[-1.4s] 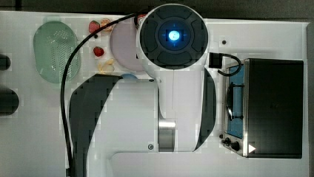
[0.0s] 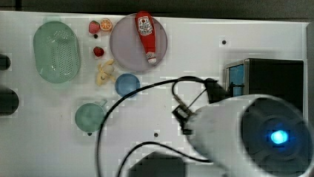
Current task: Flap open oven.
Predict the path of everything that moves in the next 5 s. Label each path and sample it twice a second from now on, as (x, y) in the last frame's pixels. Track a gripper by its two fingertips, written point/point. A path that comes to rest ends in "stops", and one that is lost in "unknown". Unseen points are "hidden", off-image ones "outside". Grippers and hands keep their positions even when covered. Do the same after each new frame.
blue oven door with black handle: (235, 101) (235, 101) (235, 101) (235, 101) (235, 101) (235, 101) (226, 101) (213, 100) (208, 99) stops
gripper: (194, 134)/(186, 125) (228, 120)/(219, 115) (255, 105)/(246, 103) (244, 107)/(236, 106) (244, 104)/(236, 103) (242, 102)/(234, 102) (228, 97)/(221, 98) (200, 98)/(194, 99) (189, 104)/(185, 106) (189, 102)/(185, 103) (179, 94)/(173, 93)

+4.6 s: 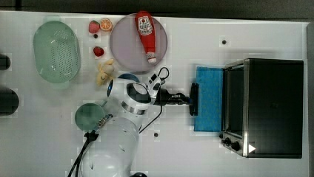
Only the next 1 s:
gripper: (188, 101)/(184, 102) (177, 92)/(171, 90) (165, 76)/(158, 72)

